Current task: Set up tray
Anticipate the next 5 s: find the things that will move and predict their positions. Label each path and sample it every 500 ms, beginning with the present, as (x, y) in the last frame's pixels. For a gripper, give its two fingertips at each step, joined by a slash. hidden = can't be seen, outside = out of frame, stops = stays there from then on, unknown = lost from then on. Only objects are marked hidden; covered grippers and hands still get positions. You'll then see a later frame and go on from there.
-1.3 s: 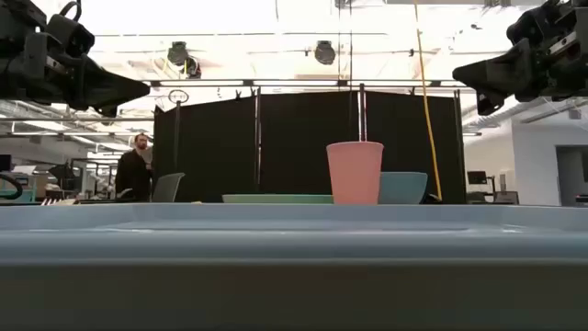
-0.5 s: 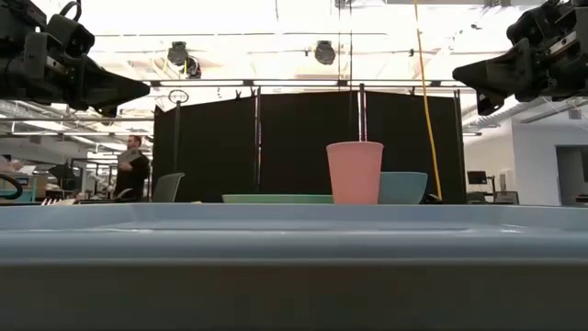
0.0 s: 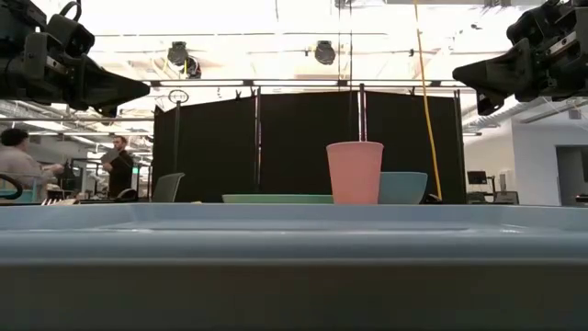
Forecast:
green plate: (285, 200) (285, 200) (285, 200) (285, 200) (285, 200) (285, 200) (285, 200) (285, 200) (285, 200) (279, 195) (274, 176)
robot's left gripper: (152, 91)/(150, 89) (152, 91)/(150, 89) (152, 91)/(150, 89) (152, 90)/(150, 89) (154, 68)/(152, 65) (194, 71)/(194, 71) (249, 140)/(252, 139) (245, 184)/(262, 182) (241, 195)/(257, 193) (241, 211)/(254, 211) (251, 208)/(252, 208)

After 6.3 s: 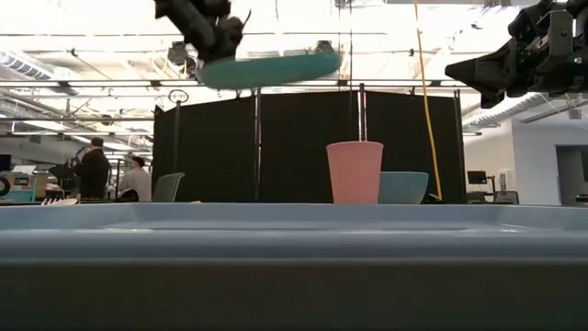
green plate: (270, 71) (290, 34) (362, 62) (434, 153) (447, 180) (453, 184) (458, 192) (459, 199) stops
robot's left gripper: (249, 84)/(250, 84) (282, 59)/(282, 58) (332, 85)/(333, 84) (384, 124)/(384, 123) (396, 159)/(396, 159) (402, 161)/(403, 161) (409, 171)/(410, 170) (405, 171)/(407, 171) (313, 27)/(313, 26) (263, 55)/(263, 55) (192, 66)/(192, 66)

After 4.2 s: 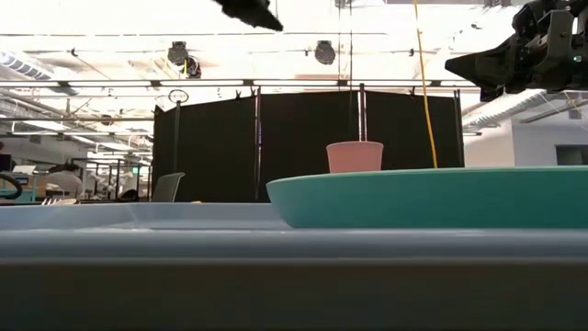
blue bowl: hidden hidden hidden hidden hidden hidden hidden hidden hidden (409, 128) (414, 104)
robot's left gripper: (285, 28)/(285, 28) (236, 48)/(235, 48) (184, 97)/(184, 97) (185, 101)/(185, 100) stops
robot's right gripper: (453, 99)/(453, 99) (453, 100)/(453, 100) (447, 99)/(447, 99) (421, 98)/(421, 98) (414, 141)/(419, 140) (401, 170)/(412, 173) (403, 197)/(413, 199) (406, 214)/(413, 215) (411, 212)/(411, 212) (415, 165)/(415, 165) (420, 134)/(420, 135)

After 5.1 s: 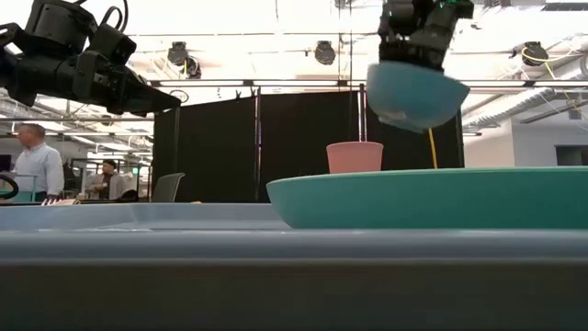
blue bowl: (416, 96) (438, 18) (505, 17) (517, 21) (496, 22) (481, 53) (467, 95) (461, 119) (460, 134) (459, 139) (458, 139)
robot's right gripper: (412, 128)/(412, 128) (405, 57)/(405, 58) (451, 63)/(450, 63) (450, 57)/(449, 58) (430, 75)/(429, 75) (430, 130)/(430, 130) (414, 184)/(414, 184) (415, 207)/(415, 207) (421, 213)/(419, 214) (427, 211)/(418, 216) (425, 129)/(412, 145)

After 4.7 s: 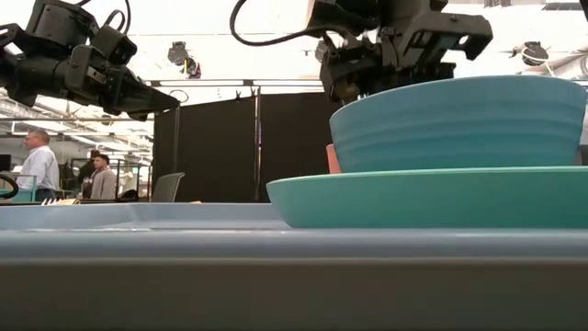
pink cup: (355, 174) (355, 174) (355, 174) (355, 174) (355, 174) (355, 174) (354, 174) (351, 166) (336, 127) (296, 72) (261, 33)
robot's left gripper: (182, 102)/(181, 101) (182, 102)/(181, 101) (182, 102)/(181, 102) (213, 108)/(213, 108) (287, 86)/(276, 84) (344, 124)/(320, 135) (352, 166)/(333, 179) (345, 177)/(344, 178) (333, 121)/(332, 122) (288, 20)/(287, 20) (250, 22)/(250, 22)
robot's right gripper: (429, 196)/(418, 204) (419, 79)/(404, 95) (406, 33)/(406, 34) (424, 66)/(424, 66) (447, 76)/(447, 76) (453, 78)/(453, 78) stops

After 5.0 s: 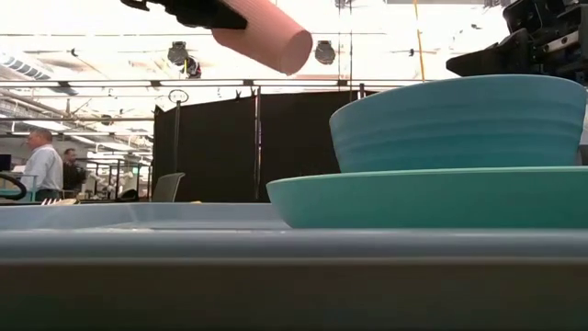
pink cup: (261, 33) (250, 88) (243, 136) (247, 161) (252, 166) stops
robot's left gripper: (250, 22)/(250, 22) (221, 77)/(221, 77) (225, 137)/(225, 137) (222, 169)/(221, 169) (226, 178)/(213, 179) (247, 126)/(207, 118) outside (183, 23)/(183, 23) (180, 89)/(180, 89) (173, 135)/(173, 135) (170, 159)/(171, 159)

